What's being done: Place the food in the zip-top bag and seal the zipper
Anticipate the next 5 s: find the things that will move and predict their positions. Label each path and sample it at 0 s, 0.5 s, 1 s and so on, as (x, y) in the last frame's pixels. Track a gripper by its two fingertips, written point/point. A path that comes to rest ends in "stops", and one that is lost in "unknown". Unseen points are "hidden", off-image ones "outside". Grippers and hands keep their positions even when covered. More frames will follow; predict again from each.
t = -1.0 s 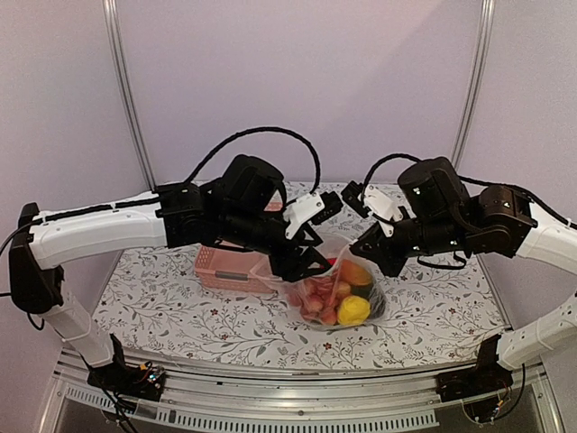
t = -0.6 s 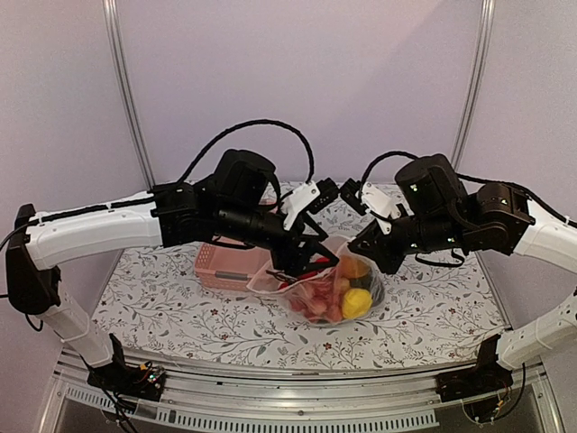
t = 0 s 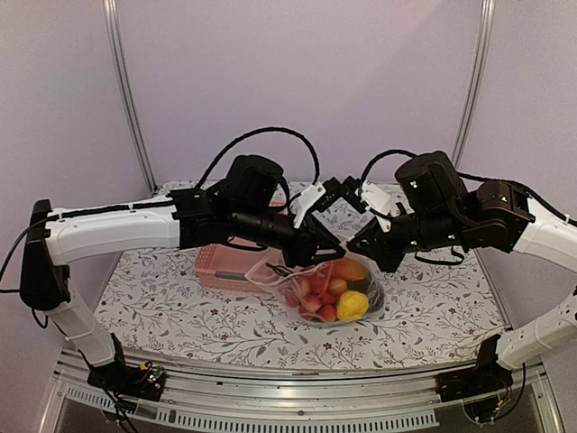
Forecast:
clear zip-top bag of toy food: (326, 288) (326, 288) (327, 287) (327, 287) (326, 287) (326, 286) (327, 286) (327, 287) (327, 284) (328, 273) (331, 267)
robot's left gripper: (339, 245)/(343, 253) (339, 254)/(339, 254) (338, 248)/(338, 248) (337, 248)/(337, 248) (335, 249)/(335, 249) (321, 212)/(329, 226) (337, 224)/(341, 240) (343, 238)/(343, 241) (338, 236)/(338, 237) (318, 236)/(318, 237) (296, 252)/(297, 254)
robot's right gripper: (350, 245)/(351, 243) (352, 239)/(362, 228) (349, 256)/(357, 245) (348, 250)/(354, 241) (345, 249)/(345, 249) (347, 248)/(347, 248) (347, 248)/(347, 248) (347, 249)/(347, 249) (349, 241)/(349, 241) (352, 225)/(352, 225) (365, 214)/(365, 214)

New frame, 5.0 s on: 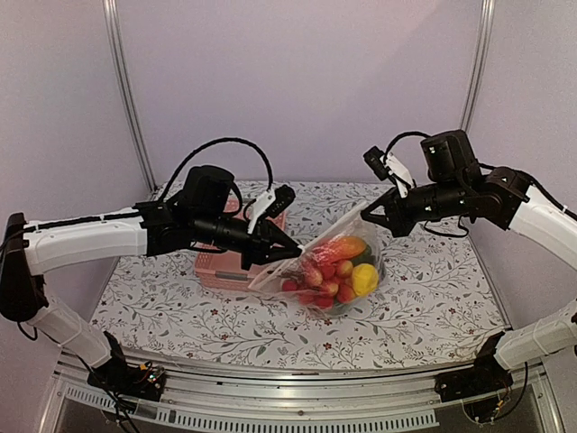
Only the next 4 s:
clear zip-top bag of toy food: (331, 267) (326, 273) (316, 277) (315, 280) (314, 282) (321, 273) (344, 244) (340, 247) (335, 250)
robot's left gripper: (299, 251)/(299, 252) (277, 267)/(277, 269) (266, 272)/(267, 273) (274, 263)/(275, 264) (273, 261)/(274, 263) (286, 241)/(287, 242) (328, 170)/(333, 172) (304, 235)/(314, 248) (177, 149)/(216, 152)
robot's right gripper: (364, 214)/(364, 214) (368, 219)/(368, 219) (358, 220)/(361, 219) (350, 199)/(363, 191) (330, 248)/(344, 230) (338, 243)/(338, 243) (373, 182)/(373, 182) (359, 254)/(373, 242) (388, 135)/(424, 139)

